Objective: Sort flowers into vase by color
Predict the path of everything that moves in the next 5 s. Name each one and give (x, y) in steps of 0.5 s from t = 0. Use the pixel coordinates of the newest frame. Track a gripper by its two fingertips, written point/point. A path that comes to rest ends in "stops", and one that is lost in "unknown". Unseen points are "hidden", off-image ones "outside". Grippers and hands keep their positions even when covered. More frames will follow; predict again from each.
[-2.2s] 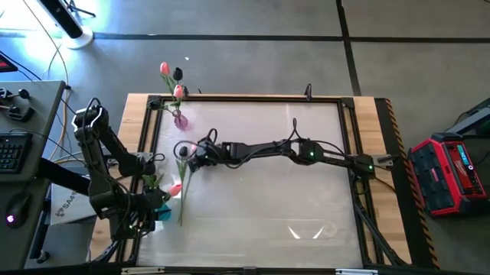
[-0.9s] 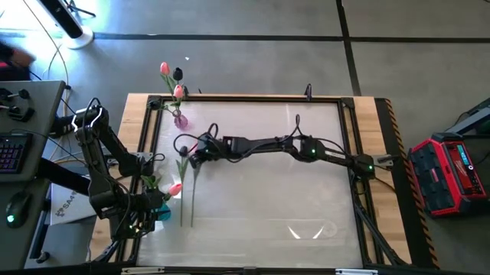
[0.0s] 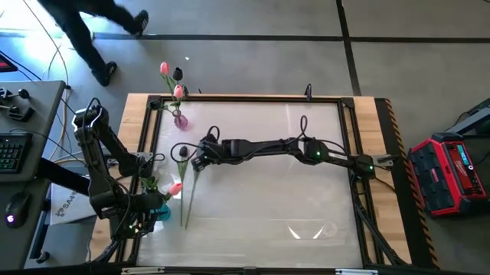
pink tulip: (195, 183) (197, 185) (198, 185) (206, 179) (201, 175) (198, 174) (196, 173) (197, 168) (201, 160) (197, 159) (187, 162)
black tulip: (151, 187) (151, 187) (151, 187) (151, 188) (148, 190) (144, 191) (140, 191) (137, 192) stops
robot's left gripper: (168, 198)/(168, 211) (168, 197)/(168, 210) (169, 197)/(169, 210) (169, 197)/(169, 210) (169, 199)/(168, 212) (163, 199)/(164, 213) (151, 203)/(152, 220) (130, 214)/(130, 232) (124, 224)/(120, 243) (113, 233)/(105, 251) (157, 193)/(150, 216)
robot's right gripper: (202, 156)/(207, 153) (197, 164)/(203, 161) (198, 164)/(203, 161) (200, 159)/(200, 159) (182, 158)/(182, 158) (177, 155)/(177, 155) (184, 158)/(184, 158) (192, 163)/(192, 163) (186, 152)/(186, 152) (177, 156)/(177, 156) (170, 184)/(170, 184)

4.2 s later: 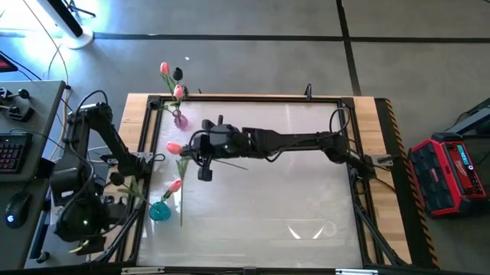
pink tulip: (203, 157) (193, 160) (183, 163) (176, 161) (182, 138) (183, 137) (183, 141) (178, 166) (164, 183) (154, 193) (155, 197)
robot's left gripper: (109, 230)/(104, 249) (138, 221)/(127, 241) (162, 179)/(159, 203) (175, 145)/(184, 167) (180, 125)/(190, 139) (194, 121)/(198, 128) (190, 143)/(190, 143) (180, 168)/(180, 168) (163, 182)/(163, 182) (161, 195)/(161, 195) (163, 200)/(163, 200)
robot's right gripper: (185, 153)/(185, 153) (171, 159)/(171, 159) (171, 192)/(171, 192) (170, 160)/(170, 160) (178, 132)/(178, 132) (185, 120)/(185, 120) (177, 138)/(177, 138) (175, 164)/(172, 157) (178, 144)/(175, 132) (178, 147)/(175, 136) (177, 148)/(175, 137)

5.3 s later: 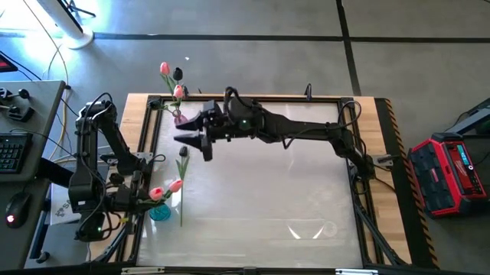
robot's left gripper: (164, 202)/(164, 203) (164, 199)/(164, 205) (159, 190)/(156, 199) (152, 179)/(147, 187) (155, 157)/(151, 165) (162, 142)/(163, 148) (163, 138)/(165, 140) (177, 143)/(179, 144) (183, 144)/(186, 146) (181, 159)/(185, 161) (178, 161)/(184, 163)
robot's right gripper: (176, 139)/(177, 129) (184, 132)/(190, 125) (208, 139)/(213, 136) (207, 159)/(209, 159) (210, 167)/(211, 166) (213, 168)/(213, 168) (220, 175)/(220, 175) (220, 174)/(221, 174) (224, 177)/(224, 177) (238, 178)/(238, 177) (239, 172)/(239, 171)

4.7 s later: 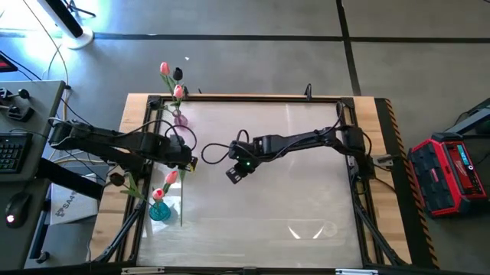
black tulip: (182, 182) (183, 182) (183, 182) (181, 181) (187, 175) (198, 164) (192, 156) (156, 152) (144, 151) (139, 151) (137, 162)
robot's left gripper: (182, 162)/(186, 163) (179, 162)/(186, 164) (183, 159)/(189, 160) (186, 159)/(187, 159) (194, 155)/(194, 155) (212, 145)/(212, 145) (199, 142)/(199, 142) (154, 153)/(154, 153) (148, 146)/(148, 146) (138, 137)/(138, 137) (146, 165)/(146, 165)
robot's right gripper: (238, 174)/(238, 173) (239, 172)/(239, 171) (240, 171)/(240, 171) (241, 170)/(241, 170) (241, 170)/(242, 170) (241, 172)/(242, 172) (244, 171)/(245, 171) (246, 171)/(246, 171) (246, 175)/(246, 175) (246, 183)/(247, 183) (246, 182)/(246, 182)

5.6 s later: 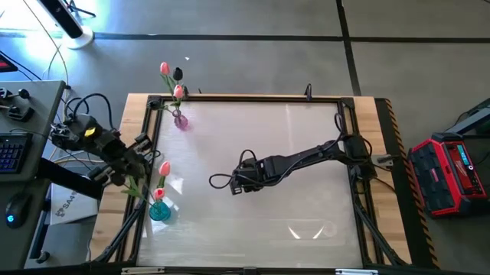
pink tulip: (159, 201) (159, 201) (159, 201) (159, 201) (159, 201) (160, 201) (161, 201) (162, 202) (159, 208) (157, 211) (157, 212)
black tulip: (134, 180) (140, 188) (138, 188) (138, 191) (141, 194) (146, 196) (153, 199) (152, 200) (145, 201) stops
robot's left gripper: (142, 176)/(142, 176) (146, 187)/(146, 187) (142, 196)/(141, 197) (147, 192)/(138, 197) (152, 196)/(136, 201) (154, 199)/(141, 203) (158, 199)/(150, 202) (158, 198)/(150, 202) (149, 204)/(137, 206) (148, 203)/(135, 206) (151, 187)/(134, 198)
robot's right gripper: (246, 186)/(247, 186) (246, 187)/(247, 187) (244, 189)/(245, 189) (243, 189)/(244, 189) (240, 192)/(241, 192) (240, 196)/(240, 196) (236, 196)/(237, 196) (232, 202)/(235, 201) (230, 200)/(239, 196) stops

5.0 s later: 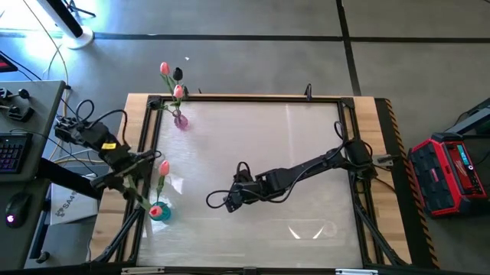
black tulip: (142, 200) (150, 202) (153, 205) stops
robot's left gripper: (151, 187)/(134, 198) (154, 194)/(139, 204) (156, 169)/(144, 183) (154, 143)/(152, 147) (153, 144)/(153, 145) (157, 145)/(157, 145) (153, 138)/(153, 138) (157, 140)/(157, 140) (160, 139)/(160, 139) (161, 138)/(161, 138) (165, 141)/(165, 141)
robot's right gripper: (230, 201)/(239, 196) (233, 201)/(242, 195) (226, 194)/(233, 188) (219, 166)/(221, 164) (221, 157)/(221, 157) (241, 166)/(241, 166) (255, 148)/(255, 148) (266, 141)/(266, 141) (285, 135)/(285, 135) (302, 133)/(302, 133) (301, 140)/(301, 140)

